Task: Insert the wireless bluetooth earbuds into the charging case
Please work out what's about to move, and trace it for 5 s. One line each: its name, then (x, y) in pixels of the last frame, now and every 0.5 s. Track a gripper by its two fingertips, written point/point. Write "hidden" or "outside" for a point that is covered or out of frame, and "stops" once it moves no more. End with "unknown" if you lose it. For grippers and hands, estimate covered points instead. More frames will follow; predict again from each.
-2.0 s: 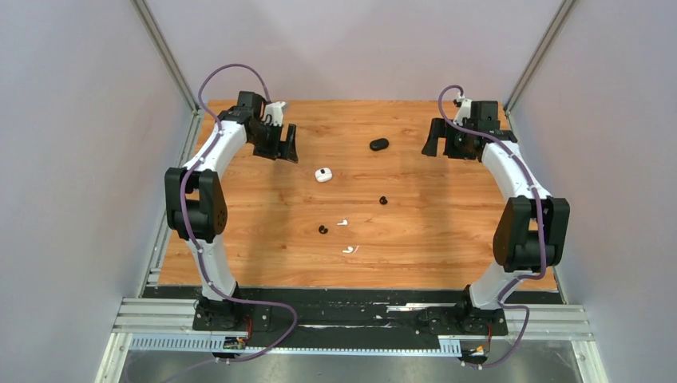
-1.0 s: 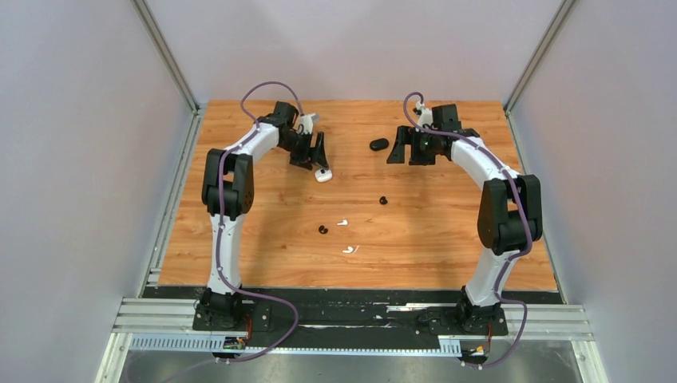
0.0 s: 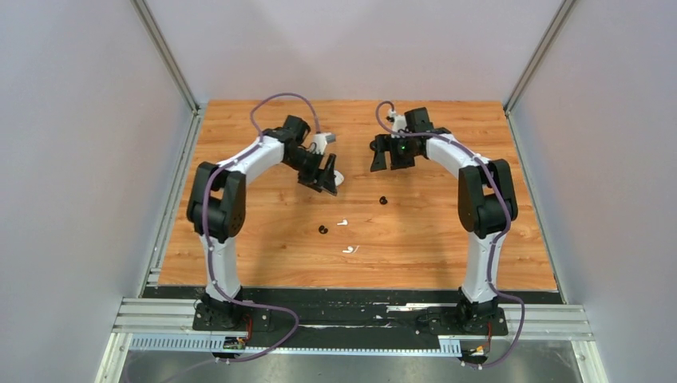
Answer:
white charging case: (336, 178) (335, 178) (335, 178) (336, 176) (342, 171) (352, 123) (346, 119) (346, 119) (347, 119) (347, 132) (343, 140)
robot's left gripper: (321, 189)/(335, 192) (279, 169)/(299, 167) (273, 171)/(293, 166) (275, 175)/(294, 169) (285, 173)/(302, 167) (322, 126)/(330, 128) (344, 120)/(347, 125) (346, 121)/(348, 124) (348, 120)/(349, 122) (345, 133)/(346, 136) (342, 141)/(342, 147)
robot's right gripper: (371, 170)/(390, 168) (336, 182)/(352, 169) (333, 183)/(347, 171) (333, 183)/(344, 172) (342, 177)/(348, 170) (355, 132)/(361, 121) (350, 128)/(354, 115) (347, 127)/(352, 115) (347, 128)/(353, 114) (359, 134)/(370, 109) (349, 149)/(351, 132)

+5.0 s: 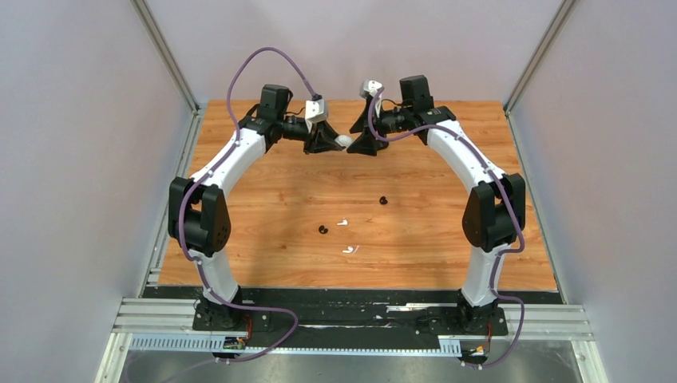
white charging case: (343, 141) (340, 143) (342, 142) (344, 139) (345, 139) (348, 144) (352, 155) (345, 155) stops
robot's left gripper: (342, 142)/(342, 147) (340, 145)/(340, 151) (342, 145)/(342, 150) (343, 141)/(344, 147) (343, 141)/(343, 146) (340, 140)/(345, 150) (337, 128)/(341, 134) (337, 147)/(342, 147) stops
robot's right gripper: (348, 150)/(351, 132) (347, 147)/(349, 134) (350, 141)/(353, 132) (350, 139)/(352, 134) (351, 139)/(351, 138) (355, 140)/(355, 139) (358, 149)/(358, 148) (351, 150)/(351, 148) (347, 146)/(347, 145) (347, 147)/(347, 146) (349, 150)/(351, 138)

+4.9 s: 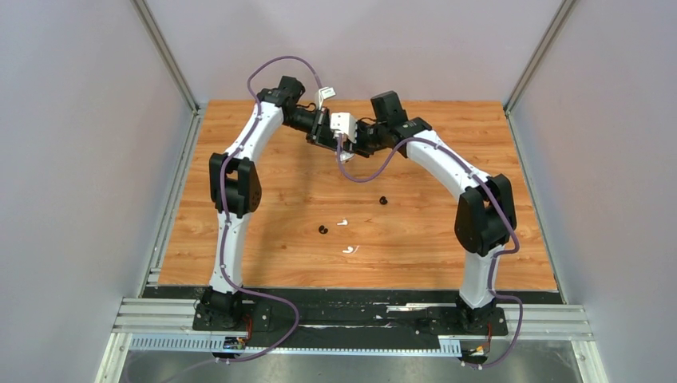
white charging case: (345, 152) (337, 167) (318, 181) (309, 192) (303, 187) (300, 188) stops
robot's left gripper: (341, 150)/(341, 150) (337, 161)/(337, 161) (311, 178)/(311, 178) (306, 188)/(306, 188) (300, 185)/(300, 185) (297, 185)/(297, 185) stops
robot's right gripper: (348, 150)/(349, 140) (375, 148)/(381, 136) (374, 184)/(381, 178) (356, 212)/(359, 204) (347, 239)/(355, 234) (347, 250)/(356, 246) (344, 250)/(356, 245) (360, 252)/(351, 238) (353, 247)/(343, 240) (355, 251)/(345, 245) (357, 251)/(348, 248)

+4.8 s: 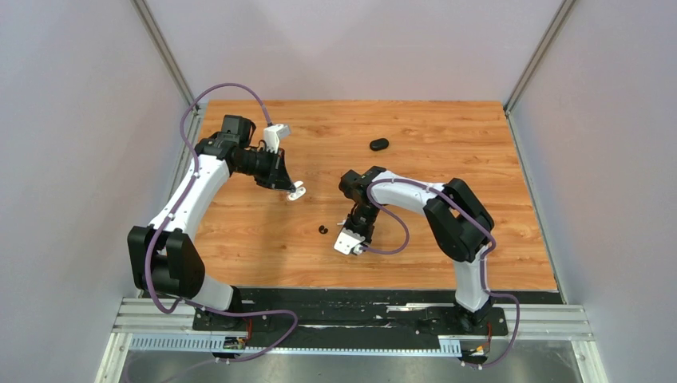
white charging case: (296, 190) (296, 191) (296, 191) (297, 190) (298, 189) (298, 189) (298, 189) (298, 189) (300, 190) (306, 194) (319, 191)
white earbud: hidden hidden hidden hidden hidden (363, 238) hidden hidden hidden (337, 194) (336, 181)
robot's left gripper: (293, 188)/(293, 188) (293, 189)/(293, 189) (293, 189)/(293, 189) (293, 189)/(293, 189) (295, 186)/(295, 186) (295, 187)/(295, 187) (295, 187)/(295, 187) (295, 187)/(295, 187) (295, 187)/(295, 187) (298, 187)/(298, 187) (329, 191)/(329, 191)
robot's right gripper: (355, 250)/(346, 246) (356, 255)/(349, 251) (357, 253)/(351, 251) (357, 250)/(354, 247) (359, 241)/(362, 238) (358, 240)/(366, 233) (374, 253)/(374, 241) (363, 242)/(363, 233) (361, 243)/(361, 238) (352, 230)/(352, 228) (336, 191)/(336, 190)

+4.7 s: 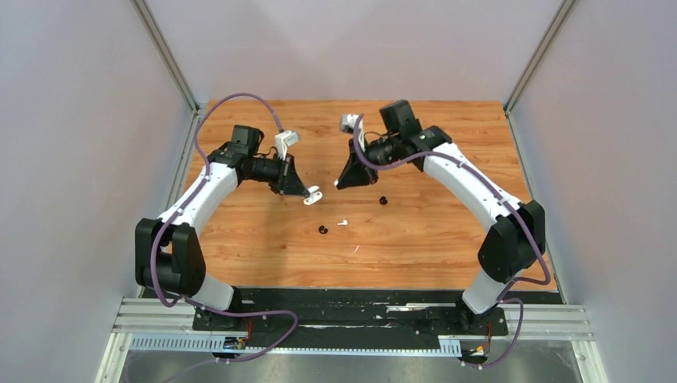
white charging case: (313, 196) (325, 186) (336, 177) (337, 172) stops
robot's left gripper: (309, 193)/(309, 193) (332, 183)/(332, 183) (333, 172)/(333, 172) (333, 165)/(333, 165) stops
robot's right gripper: (338, 187)/(338, 185) (335, 190)/(335, 190) (334, 176)/(335, 176) (334, 170)/(334, 170) (334, 169)/(335, 169) (335, 172)/(336, 172) (337, 173)/(337, 173) (337, 176)/(338, 176) (338, 175)/(339, 175) (339, 170)/(342, 171) (339, 166)/(344, 167)

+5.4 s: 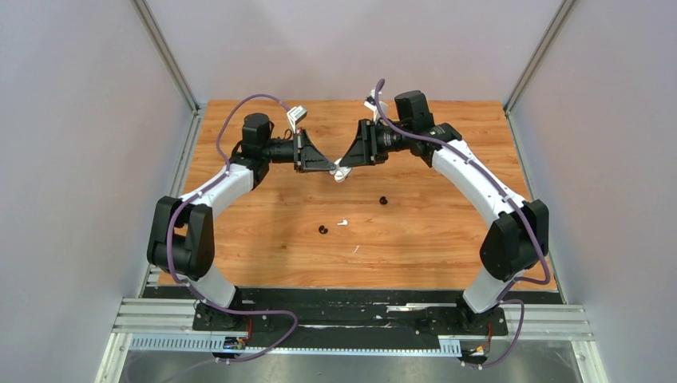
white charging case: (342, 170) (333, 173) (330, 171) (331, 177) stops
white earbud: (342, 172) (334, 177) (332, 175) (332, 180) (330, 182) (330, 182) (330, 181) hidden hidden hidden hidden
robot's left gripper: (335, 166)/(335, 166) (327, 171)/(327, 171) (324, 170)/(324, 170) (325, 174)/(325, 174) stops
robot's right gripper: (341, 163)/(348, 163) (357, 172)/(362, 166) (347, 181)/(353, 167) (334, 186)/(339, 167) (328, 186)/(335, 166) (329, 185)/(336, 166) (334, 181)/(335, 169) (323, 193)/(323, 180) (323, 191)/(324, 180) (324, 191)/(325, 178) (325, 184)/(326, 182)

